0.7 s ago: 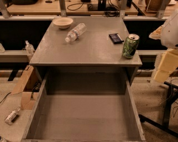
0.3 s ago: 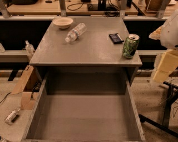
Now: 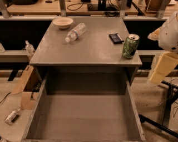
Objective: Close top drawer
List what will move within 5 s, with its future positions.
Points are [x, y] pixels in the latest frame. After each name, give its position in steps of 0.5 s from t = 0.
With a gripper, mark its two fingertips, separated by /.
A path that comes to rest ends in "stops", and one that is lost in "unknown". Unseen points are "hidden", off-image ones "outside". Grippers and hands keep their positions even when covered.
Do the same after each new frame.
gray wooden drawer: [85, 107] [85, 107] [85, 107] [85, 107] [85, 107] [85, 107] [85, 107] [85, 107] [85, 105] [85, 103] [85, 100]
robot gripper with yellow fingers: [148, 37]/[150, 84] [147, 69]/[143, 97] [144, 107]/[141, 120] [141, 135]/[141, 139] [135, 138]/[135, 141] outside outside outside outside outside outside

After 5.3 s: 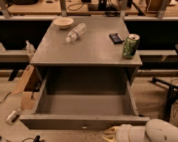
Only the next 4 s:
gray wooden drawer: [85, 97] [85, 93] [86, 87] [86, 87] [86, 85] [86, 83] [86, 80] [86, 80] [86, 79]
robot gripper with yellow fingers: [103, 133]/[103, 136] [102, 128]/[101, 131] [99, 115]/[98, 117] [99, 110]/[98, 112] [99, 105]/[98, 108] [100, 100]/[100, 102] [102, 99]/[101, 101] [105, 93]/[105, 95] [107, 92]/[107, 93]

